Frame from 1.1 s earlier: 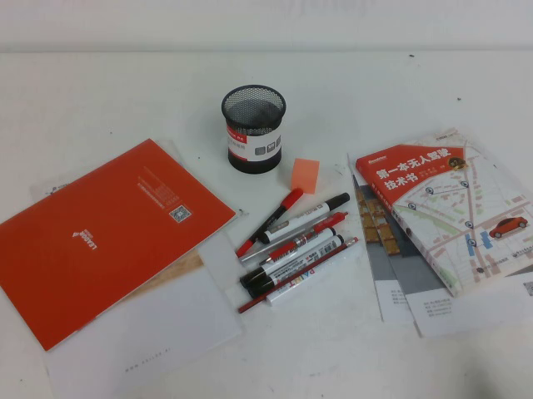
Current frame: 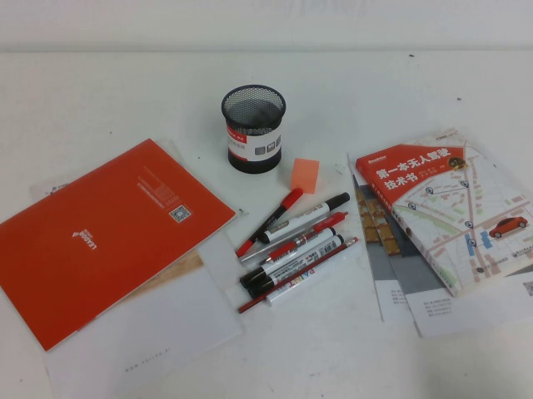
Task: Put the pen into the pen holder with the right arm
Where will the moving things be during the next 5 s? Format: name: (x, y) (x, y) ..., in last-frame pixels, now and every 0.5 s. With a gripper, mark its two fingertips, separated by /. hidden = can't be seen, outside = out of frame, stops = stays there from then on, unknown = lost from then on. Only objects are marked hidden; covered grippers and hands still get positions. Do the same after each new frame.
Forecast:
white paint marker: (309, 275) (309, 275) (309, 275) (309, 275) (309, 275) (309, 275) hidden hidden hidden (271, 196) (264, 160)
black robot gripper: outside outside outside outside (368, 289)/(369, 249) (301, 311)/(303, 264) (291, 310)/(291, 275) (292, 294)/(291, 280) (275, 237)/(281, 226) (259, 181)/(273, 173) (252, 126)/(268, 125)

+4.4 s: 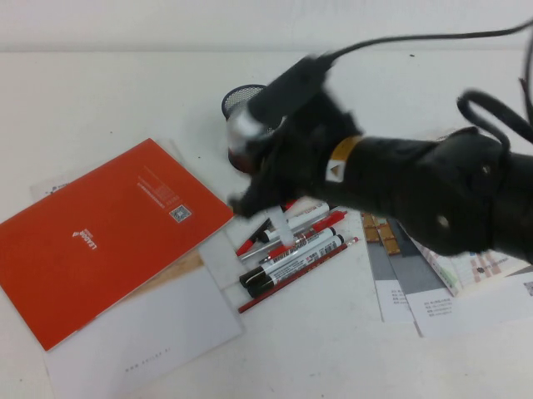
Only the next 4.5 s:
white paint marker: (272, 204) (265, 167) (258, 131) (251, 102) (247, 105) (243, 108) stops
black robot gripper: (261, 192)/(274, 183) (254, 137)/(269, 134) (247, 83)/(263, 86) (259, 49)/(276, 56) (344, 98)/(359, 100) (429, 148)/(442, 143) outside outside outside outside

